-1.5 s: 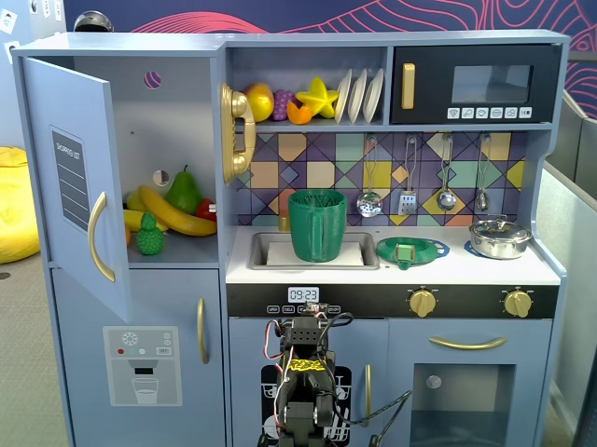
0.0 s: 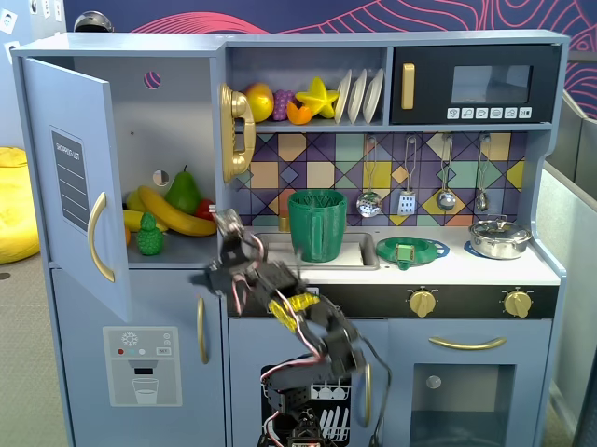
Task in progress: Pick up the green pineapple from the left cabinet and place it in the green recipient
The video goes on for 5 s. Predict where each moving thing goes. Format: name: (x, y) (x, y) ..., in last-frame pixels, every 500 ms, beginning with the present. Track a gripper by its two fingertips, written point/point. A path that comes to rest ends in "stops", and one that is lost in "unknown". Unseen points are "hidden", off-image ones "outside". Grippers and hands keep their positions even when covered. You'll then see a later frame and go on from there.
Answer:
green toy pineapple: (149, 235) (149, 235) (149, 235) (149, 235) (149, 235) (150, 232) (151, 226) (173, 217) (249, 202) (297, 191) (310, 185)
gripper: (199, 263)/(207, 260) (155, 215)/(179, 207) (163, 219)/(192, 212) (162, 215)/(190, 208) (159, 219)/(188, 211) (155, 220)/(184, 213) (149, 218)/(158, 216) (161, 206)/(169, 200) (246, 191)/(255, 187) (302, 179)/(311, 177) (313, 163)/(322, 162)

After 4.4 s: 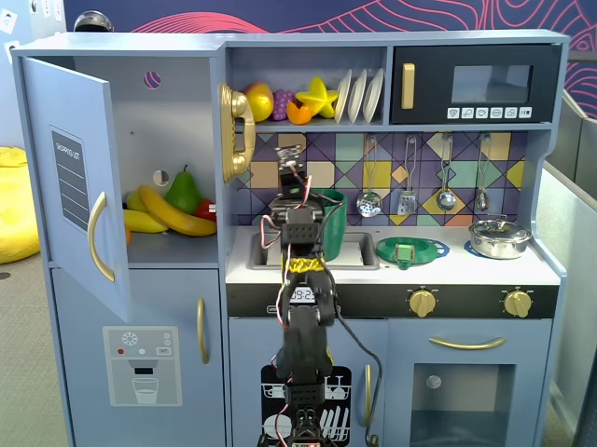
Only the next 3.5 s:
green toy pineapple: (293, 193) (310, 185) hidden hidden hidden hidden hidden hidden
gripper: (294, 181)/(303, 180) (313, 163)/(322, 163) (316, 173)/(325, 172) (320, 168)/(341, 168) (317, 163)/(340, 162) (311, 260)/(332, 259) (313, 344)/(330, 346) (311, 386)/(314, 386)

